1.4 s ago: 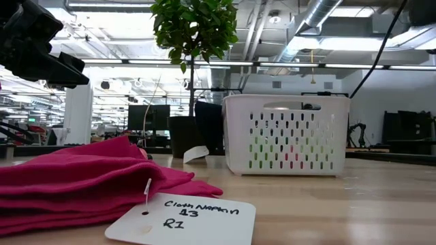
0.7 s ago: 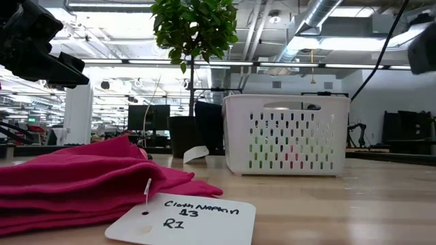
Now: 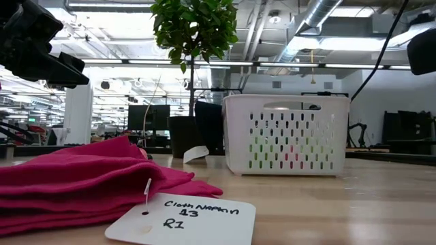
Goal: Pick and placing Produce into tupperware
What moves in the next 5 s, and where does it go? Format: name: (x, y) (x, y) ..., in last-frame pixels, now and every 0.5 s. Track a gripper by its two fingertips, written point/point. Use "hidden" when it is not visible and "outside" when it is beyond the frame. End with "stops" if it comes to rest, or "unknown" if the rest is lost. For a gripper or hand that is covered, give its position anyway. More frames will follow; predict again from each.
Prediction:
robot's right gripper: outside outside outside outside outside outside (337, 84)/(339, 84) (297, 91)/(306, 91) (332, 90)/(358, 88) outside outside

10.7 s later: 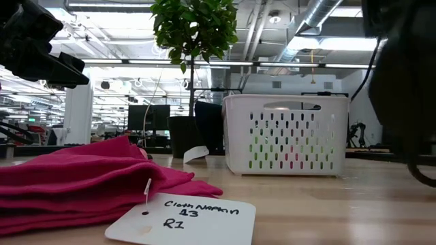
robot's right gripper: outside outside (432, 123)/(433, 123) (376, 71)/(376, 71) (298, 68)/(301, 69) (300, 72)/(307, 73) (431, 56)/outside outside outside outside outside

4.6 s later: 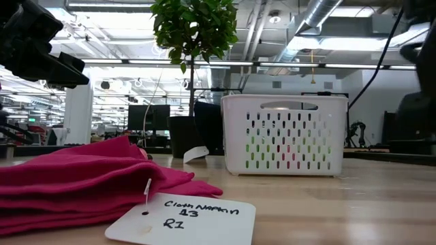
robot's right gripper: outside outside outside outside outside outside (379, 104)/(390, 105) (300, 92)/(309, 95) (272, 98)/(280, 101) (258, 102)/(272, 106) (269, 91)/(301, 97)

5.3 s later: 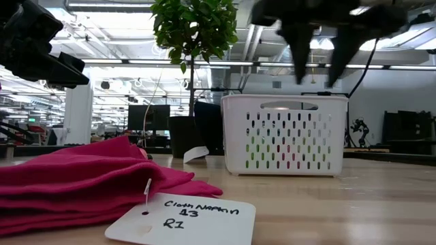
robot's right gripper: (298, 85)/(328, 88) (333, 35)/(359, 40) (301, 28)/(323, 30) (265, 72)/(275, 67) (268, 94)/(270, 85) (294, 108)/(296, 101) (302, 128)/(307, 124) (311, 139)/(313, 137) (308, 152)/(314, 153) (305, 161)/(310, 162) (309, 161)/(311, 161)

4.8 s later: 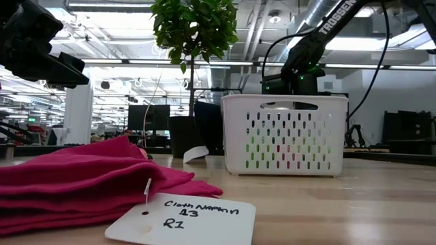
yellow toy produce: hidden hidden (296, 109) (284, 85) (282, 86) (291, 106) (297, 122) (298, 132) (300, 141) stops
robot's right gripper: (308, 161)/(311, 162) (306, 155)/(308, 155) (298, 120)/(301, 120) (285, 87)/(289, 88) (273, 68)/(277, 71) (282, 99)/(289, 102) (282, 103)/(305, 109) (267, 71)/(292, 79) (260, 82)/(277, 82) (256, 106)/(271, 106) (271, 112)/(286, 112)

